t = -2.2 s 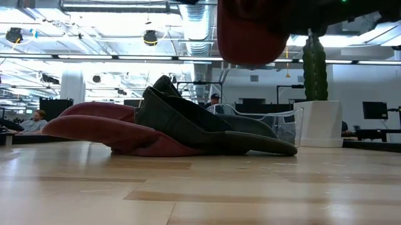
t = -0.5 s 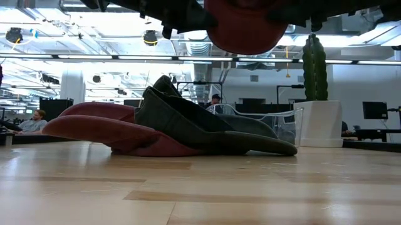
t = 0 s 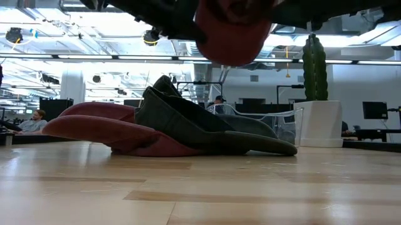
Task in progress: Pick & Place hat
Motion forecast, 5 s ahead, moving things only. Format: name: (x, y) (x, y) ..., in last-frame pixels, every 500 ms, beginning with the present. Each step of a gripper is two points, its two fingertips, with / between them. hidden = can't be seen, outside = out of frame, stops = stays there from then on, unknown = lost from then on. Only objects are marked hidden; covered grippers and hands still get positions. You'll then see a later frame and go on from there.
red baseball cap: (237, 17) (224, 36) (216, 38) (210, 58) (211, 55) (212, 54) (213, 52) (213, 38) (213, 35) (213, 39) (213, 39)
robot's left gripper: (205, 38)/(205, 38) (188, 55)/(188, 55) (177, 55)/(178, 55) (171, 71)/(172, 71) (172, 69)/(173, 69) (173, 67)/(174, 67) (173, 66)/(174, 67) (174, 50)/(174, 50) (174, 51)/(174, 51) (174, 61)/(175, 61) (175, 63)/(175, 63)
robot's right gripper: (265, 17)/(268, 21) (267, 27)/(274, 29) (268, 28)/(274, 30) (268, 27)/(273, 28) (247, 1)/(249, 4) (233, 22)/(232, 22) (240, 25)/(240, 23) (238, 28)/(239, 26) (235, 21)/(235, 21) (235, 11)/(235, 10) (238, 4)/(238, 4)

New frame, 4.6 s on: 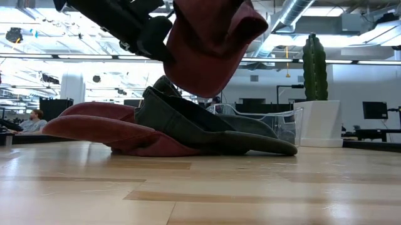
red baseball cap: (212, 39) (213, 39) (244, 51) (255, 60) (261, 56) (261, 33) (264, 15) (300, 4) (328, 16) (308, 33) (288, 56)
robot's left gripper: (175, 62)/(175, 62) (175, 62)/(175, 62) (179, 65)/(183, 63) (181, 66)/(185, 63) (181, 66)/(185, 63) (181, 65)/(185, 63) (181, 65)/(185, 63) (181, 65)/(185, 63) (181, 65)/(185, 63) (185, 59)/(189, 55) (187, 55)/(191, 51)
robot's right gripper: (234, 5)/(234, 5) (238, 4)/(238, 4) (239, 5)/(239, 5) (254, 17)/(254, 17) (261, 24)/(261, 24) outside outside outside outside outside (269, 13)/(269, 13)

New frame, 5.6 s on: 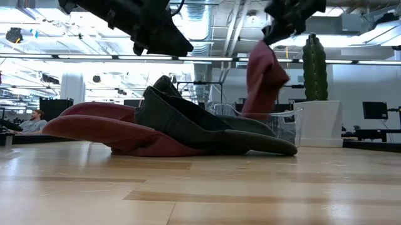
red baseball cap: (263, 84) (265, 96) (265, 99) (274, 94) (279, 86) (282, 68) (286, 50) (281, 56) (269, 77) (273, 87) (274, 88)
robot's right gripper: (258, 48)/(258, 48) (261, 67)/(261, 67) (262, 71)/(262, 71) (270, 55)/(269, 55) (282, 49)/(282, 49) outside outside (270, 23)/(270, 23) (262, 39)/(262, 39) (266, 47)/(266, 47) (271, 57)/(271, 57)

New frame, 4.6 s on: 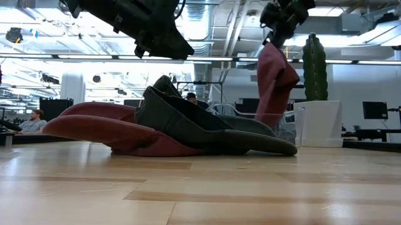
red baseball cap: (275, 88) (274, 88) (274, 89) (268, 88) (268, 87) (269, 90) (264, 96) (264, 104) (263, 106) (268, 108) (269, 108)
robot's left gripper: (188, 57)/(193, 53) (188, 57)/(193, 53) (188, 57)/(193, 53) (189, 54)/(195, 50) (199, 58)/(204, 53) (203, 77)/(209, 72) (205, 73)/(210, 68) stops
robot's right gripper: (268, 50)/(268, 50) (270, 54)/(270, 54) (268, 51)/(268, 51) (260, 47)/(260, 47) (259, 52)/(259, 52) (260, 54)/(260, 54) (254, 60)/(254, 60) (252, 75)/(252, 75) (259, 76)/(258, 78) (269, 79)/(267, 79) (274, 78)/(272, 76)

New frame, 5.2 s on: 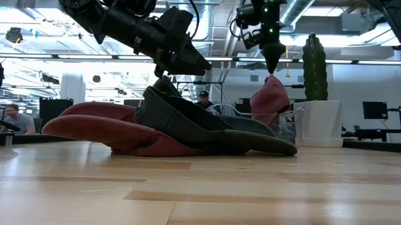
red baseball cap: (269, 108) (269, 108) (269, 108) (269, 108) (269, 108) (269, 108) (271, 105) (275, 100) (280, 100) (285, 102) (284, 105)
robot's left gripper: (205, 73)/(210, 68) (205, 73)/(210, 68) (205, 73)/(209, 69) (205, 47)/(208, 41) (204, 39)/(207, 33) stops
robot's right gripper: (270, 74)/(269, 72) (251, 48)/(253, 52) (269, 48)/(273, 52) (274, 65)/(283, 71) (272, 75)/(282, 80) (264, 84)/(273, 88) (266, 79)/(267, 79) (270, 67)/(270, 67) (278, 70)/(278, 70) (282, 72)/(282, 72) (279, 72)/(281, 73)

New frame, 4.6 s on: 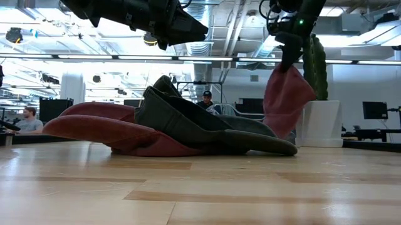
robot's left gripper: (205, 37)/(207, 31) (205, 37)/(207, 31) (205, 37)/(207, 31) (190, 0)/outside (189, 9)/outside (187, 12)/(182, 1) stops
robot's right gripper: (281, 72)/(282, 72) (278, 72)/(281, 72) (278, 39)/(282, 41) (292, 16)/(290, 25) (277, 81)/(279, 84) (273, 123)/(277, 121) (263, 127)/(266, 125) (267, 132)/(265, 134) (283, 129)/(276, 131) (287, 153)/(278, 148) (279, 153)/(273, 146)

